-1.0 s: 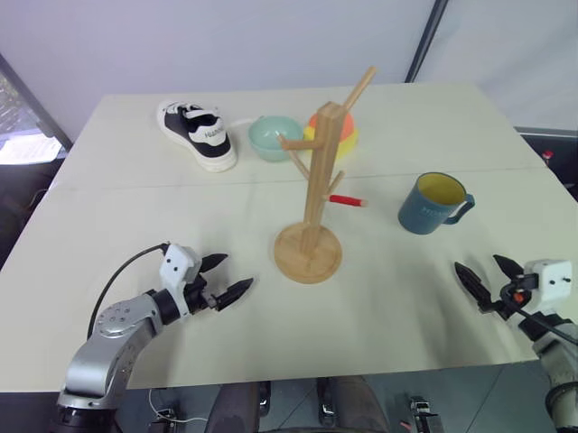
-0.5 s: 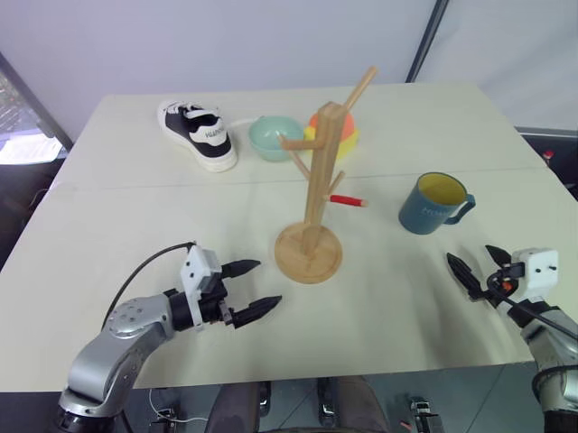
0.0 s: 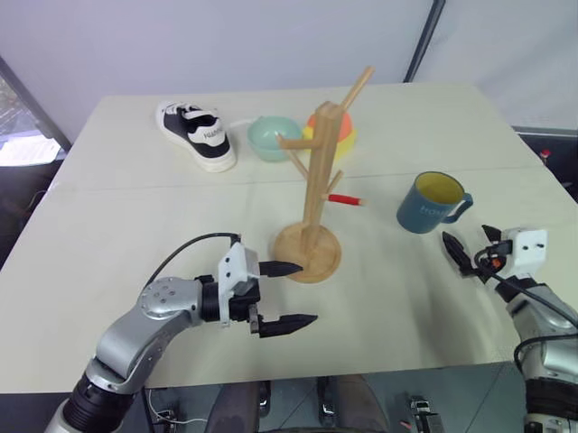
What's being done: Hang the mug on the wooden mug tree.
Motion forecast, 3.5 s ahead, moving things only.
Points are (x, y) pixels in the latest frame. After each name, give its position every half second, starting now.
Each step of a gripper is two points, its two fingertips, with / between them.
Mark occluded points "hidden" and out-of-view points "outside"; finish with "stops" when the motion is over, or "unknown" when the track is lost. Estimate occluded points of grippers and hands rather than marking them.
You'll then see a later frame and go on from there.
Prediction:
blue mug with yellow interior: (434, 203) (431, 200) (428, 199) (424, 198) (423, 215) (396, 251) (372, 251) (360, 246)
left gripper: (303, 268)/(318, 317) (305, 263)/(320, 314) (303, 253)/(322, 302) (301, 257)/(319, 305) (295, 253)/(314, 299) (276, 236)/(296, 279) (271, 228)/(290, 270) (269, 228)/(289, 270)
right gripper: (443, 232)/(481, 226) (441, 216)/(480, 211) (441, 211)/(478, 205) (434, 207)/(469, 200) (438, 212)/(446, 207) (411, 223)/(414, 215) (385, 215)/(386, 205) (371, 205)/(371, 194)

